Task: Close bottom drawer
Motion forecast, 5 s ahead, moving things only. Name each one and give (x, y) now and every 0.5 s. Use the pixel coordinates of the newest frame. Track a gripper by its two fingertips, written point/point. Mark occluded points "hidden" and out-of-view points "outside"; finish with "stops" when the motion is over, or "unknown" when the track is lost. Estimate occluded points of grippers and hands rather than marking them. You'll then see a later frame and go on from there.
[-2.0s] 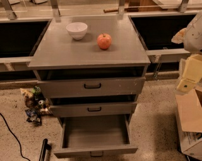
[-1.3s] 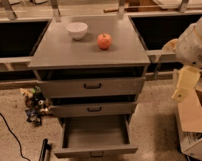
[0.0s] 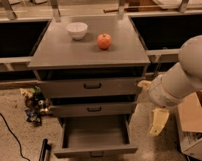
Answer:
robot gripper with yellow fingers: (138, 85)/(152, 135) (126, 101)/(141, 146) (117, 116)/(131, 156) (112, 125)/(125, 160) (112, 126)/(125, 160) (110, 131)/(124, 160) (109, 136)/(124, 160) (108, 147)/(118, 160) (110, 156)/(111, 160) (111, 157)/(111, 158) (115, 157)/(116, 159)

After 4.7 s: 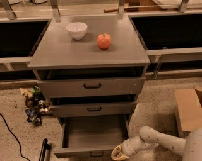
gray drawer with black handle: (96, 136) (96, 136) (96, 136) (96, 136) (96, 133) (95, 130) (95, 126) (95, 123) (95, 121) (95, 120) (95, 118)
robot gripper with yellow fingers: (112, 157)/(112, 158) (116, 157)/(117, 159) (118, 157)/(119, 159) (118, 157)/(119, 158) (117, 152)/(119, 158) (117, 144)/(124, 160) (119, 136)/(127, 156) (121, 132)/(126, 148) (123, 132)/(126, 138) (123, 128)/(127, 139) (124, 124)/(129, 141)

